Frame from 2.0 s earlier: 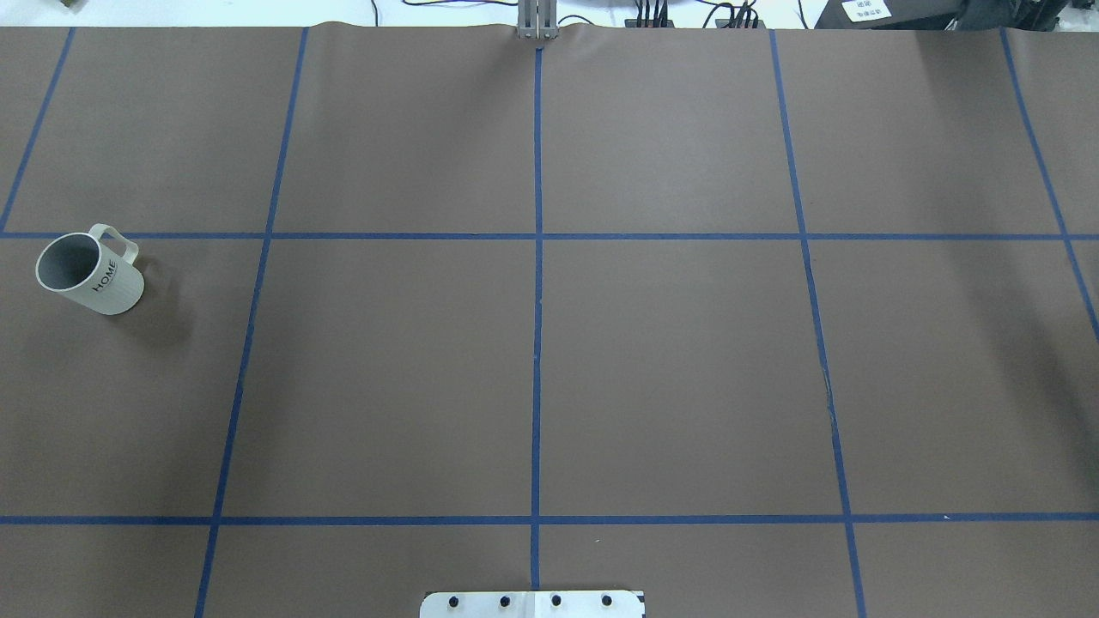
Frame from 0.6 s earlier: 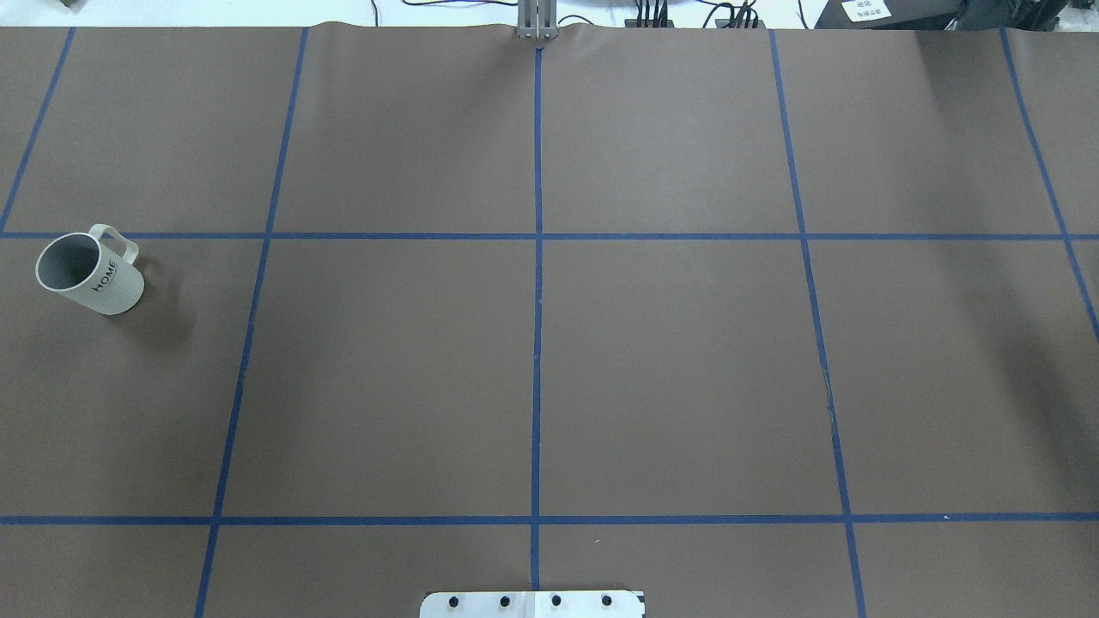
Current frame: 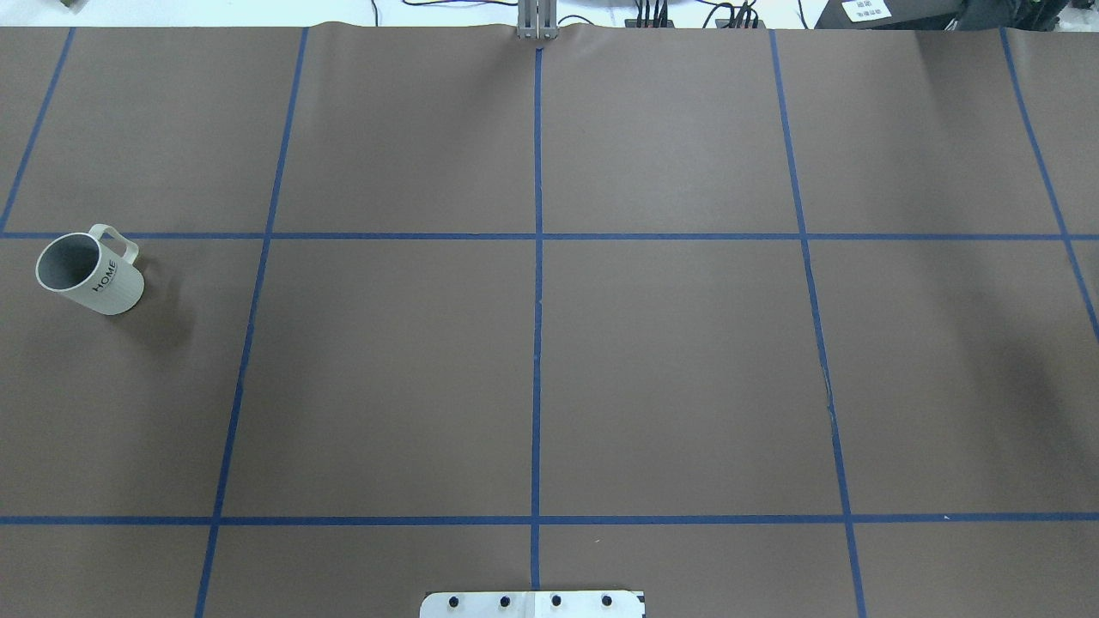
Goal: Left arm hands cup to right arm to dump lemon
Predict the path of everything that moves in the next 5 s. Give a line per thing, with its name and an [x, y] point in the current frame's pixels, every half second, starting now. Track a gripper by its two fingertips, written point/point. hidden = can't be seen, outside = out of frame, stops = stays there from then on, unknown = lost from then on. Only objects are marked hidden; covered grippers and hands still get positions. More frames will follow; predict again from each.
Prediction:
white mug: [91, 271] [91, 271] [91, 271] [91, 271] [91, 271] [103, 264] [136, 238] [214, 151] [315, 109] [403, 87] [472, 82]
robot's left gripper: outside outside outside/[22, 211] [8, 237]/[66, 247] [39, 250]/[71, 257] [60, 253]/[63, 253] [90, 231]/[92, 231] [162, 151]/[164, 151] [258, 95]/[260, 94] [372, 98]/[373, 96] [438, 96]/[440, 94]
robot's right gripper: outside [993, 138]/[1045, 97] [925, 132]/[978, 94] [909, 133]/[963, 95] [908, 132]/[962, 93] [908, 130]/[962, 91] [877, 111]/[934, 66] [773, 118]/[829, 68] [672, 126]/[727, 77] [587, 137]/[643, 89] [546, 160]/[603, 111]

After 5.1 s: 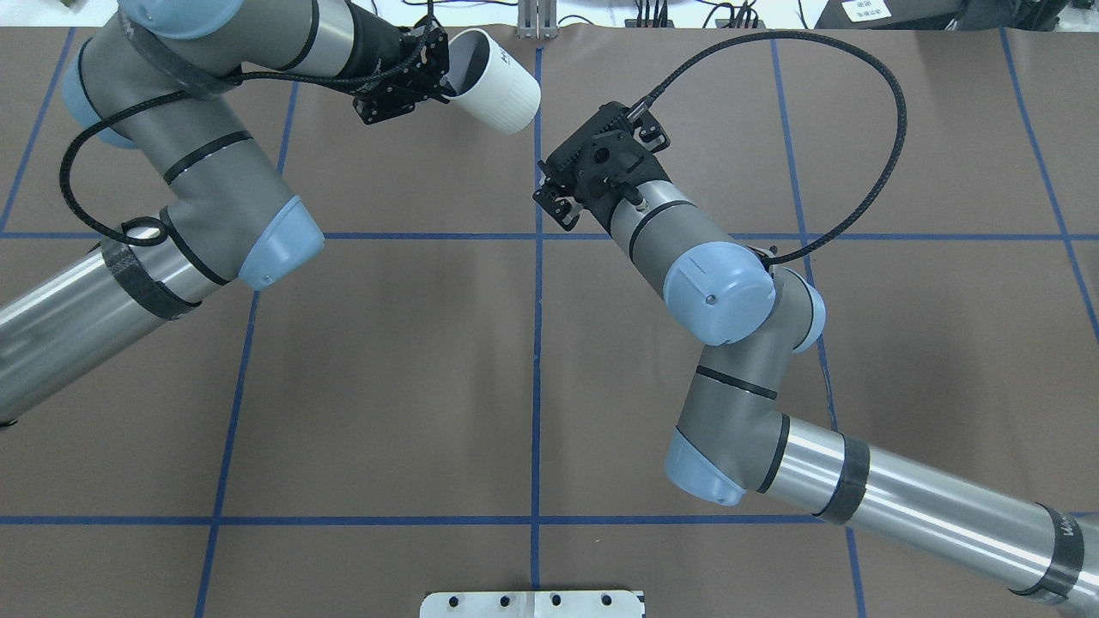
white mug: [489, 81] [512, 93] [541, 117] [552, 127] [558, 142] [564, 152] [565, 153] [565, 154] [564, 155] [562, 160] [584, 155]
yellow-green lemon: hidden hidden hidden hidden hidden [563, 158] [563, 156] [565, 160] [566, 162] [571, 168] [593, 167]
robot's left gripper: [444, 95]/[446, 93] [471, 110]/[473, 108] [492, 126]/[493, 124] [501, 137]/[503, 135] [507, 150]/[509, 148] [520, 175]/[522, 173] [524, 180]/[526, 178] [524, 181]/[526, 180] [517, 184]/[532, 172] [457, 155]/[517, 111] [373, 130]/[436, 94]
robot's right gripper: [544, 164]/[600, 113] [541, 169]/[595, 114] [539, 176]/[593, 123] [539, 183]/[593, 130] [540, 182]/[593, 129] [538, 181]/[592, 128] [539, 179]/[592, 127] [539, 182]/[592, 131] [540, 180]/[592, 131] [552, 194]/[604, 146] [573, 178]/[634, 138]

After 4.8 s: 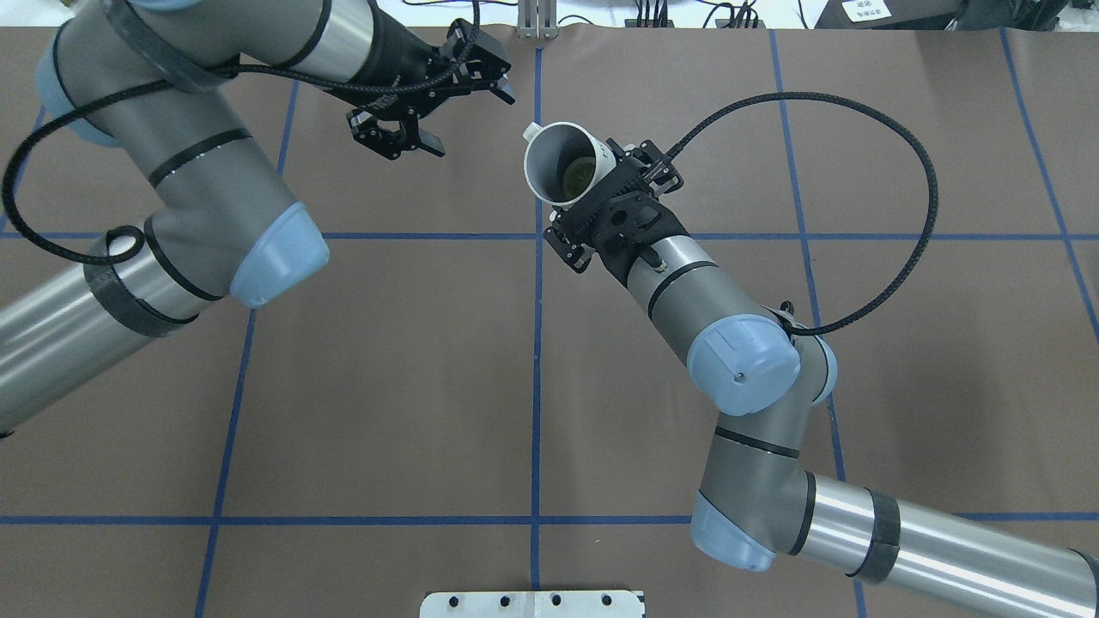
white mug: [570, 166] [618, 130] [691, 90] [803, 125] [915, 161] [1027, 196] [1076, 221] hidden hidden hidden hidden
yellow-green lemon: [582, 175] [611, 154] hidden hidden hidden hidden hidden hidden hidden hidden hidden
robot's left gripper: [404, 132]/[467, 90] [306, 121]/[372, 101] [181, 101]/[250, 107] [31, 95]/[98, 118] outside/[23, 124] outside/[22, 128] stops
robot's right gripper: [565, 190]/[623, 147] [600, 148]/[664, 116] [655, 124]/[720, 101] [749, 120]/[814, 107] [854, 151]/[917, 153] [974, 205]/[1022, 213] [1062, 230]/[1087, 246] outside outside outside outside

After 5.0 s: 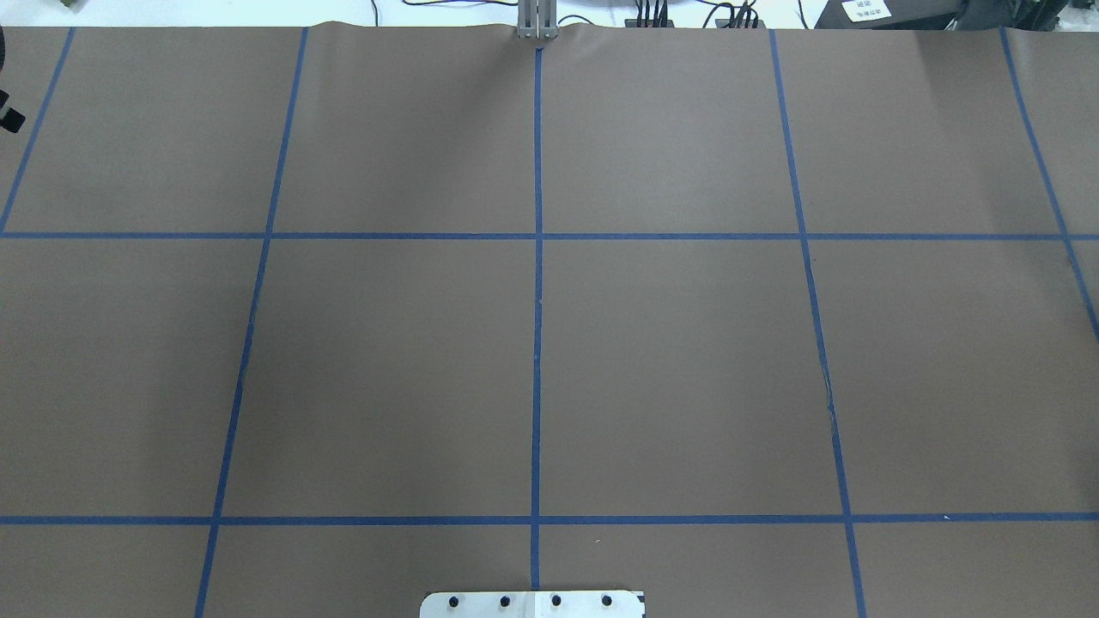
robot's left gripper: outside/[16, 126] outside/[17, 125] outside/[18, 123] outside/[19, 122] outside/[20, 119] outside/[21, 119] outside/[23, 118] outside/[23, 117] outside/[26, 115] outside/[50, 88] [55, 62]/[124, 70]
robot's right gripper: outside outside outside outside outside outside outside outside outside [1086, 81]/outside [931, 74]/[985, 55]

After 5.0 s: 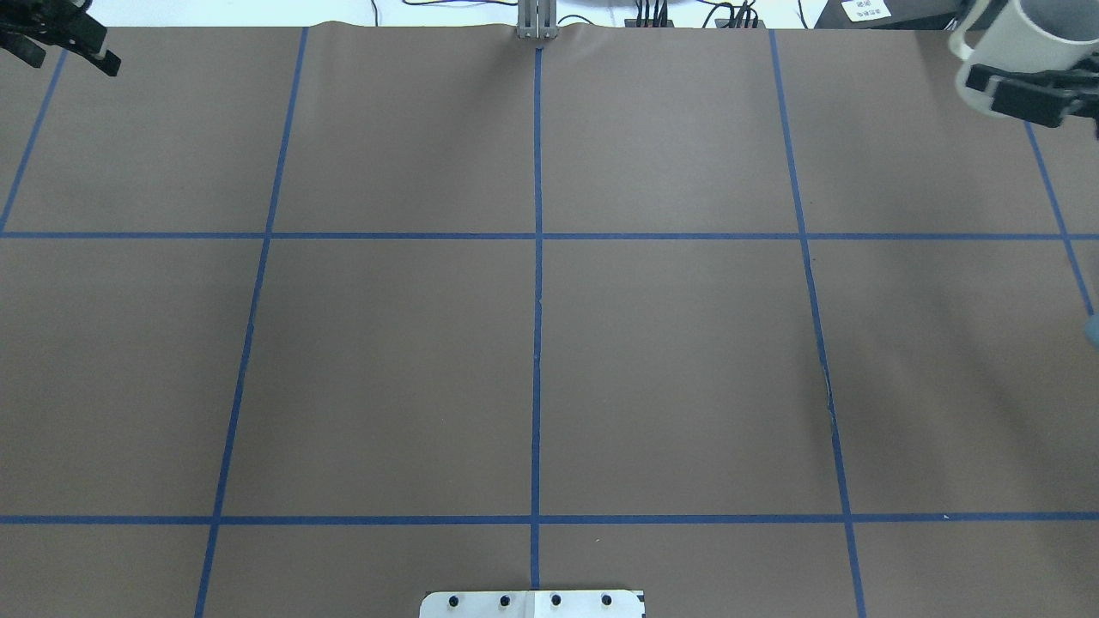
white mug: [1023, 50] [871, 49] [654, 65] [600, 65] [560, 67] [555, 75] [549, 82] [548, 85] [551, 91] [552, 99] [553, 104]
robot's left gripper: [51, 62]/[120, 70] [137, 72]/[206, 68] [262, 91]/[328, 67] [358, 99]/[425, 65] [439, 91]/[503, 50] [461, 104]/[524, 66] [494, 113]/[531, 92] [503, 114]/[526, 101] stops
robot's right gripper: [939, 74]/[992, 55] [746, 101]/[807, 78] [622, 100]/[685, 77] [566, 92]/[627, 70] [536, 101]/[597, 79] [523, 109]/[585, 87] [520, 112]/[582, 90] [524, 114]/[586, 91] [532, 116]/[594, 93] [529, 124]/[590, 100] [528, 126]/[589, 101]

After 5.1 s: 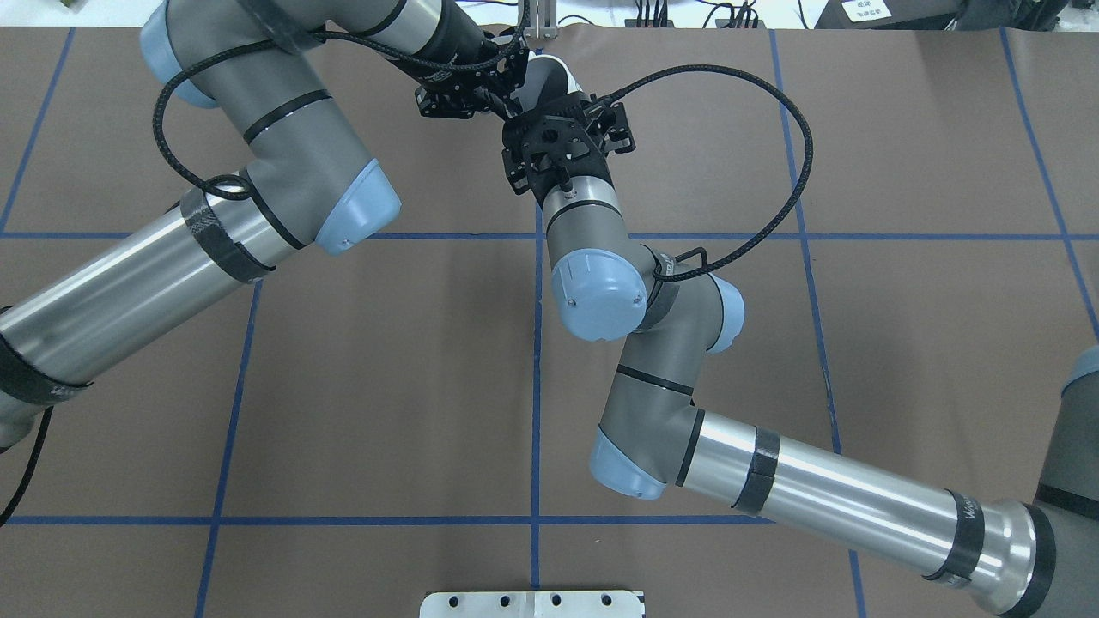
white mug: [553, 105] [557, 100] [553, 101] [551, 100] [548, 100] [539, 100] [475, 115] [404, 132] [332, 151] [226, 202] [150, 241]
robot's left gripper: [505, 113]/[519, 105] [508, 106]/[510, 105] [508, 104]/[510, 103] [507, 103]/[509, 101] [504, 102]/[506, 100] [495, 102]/[497, 101] [484, 104]/[486, 103] [415, 104]/[417, 103] [299, 138]/[301, 138] [155, 200]/[157, 200] [83, 240]/[85, 241]
robot's right gripper: [529, 127]/[590, 101] [539, 142]/[606, 115] [531, 193]/[596, 166] [543, 219]/[616, 188] [576, 202]/[647, 174] [653, 149]/[721, 129] [736, 121]/[805, 109] [825, 101]/[895, 95] [959, 81]/[1033, 62] [1043, 67]/outside [1075, 67]/outside

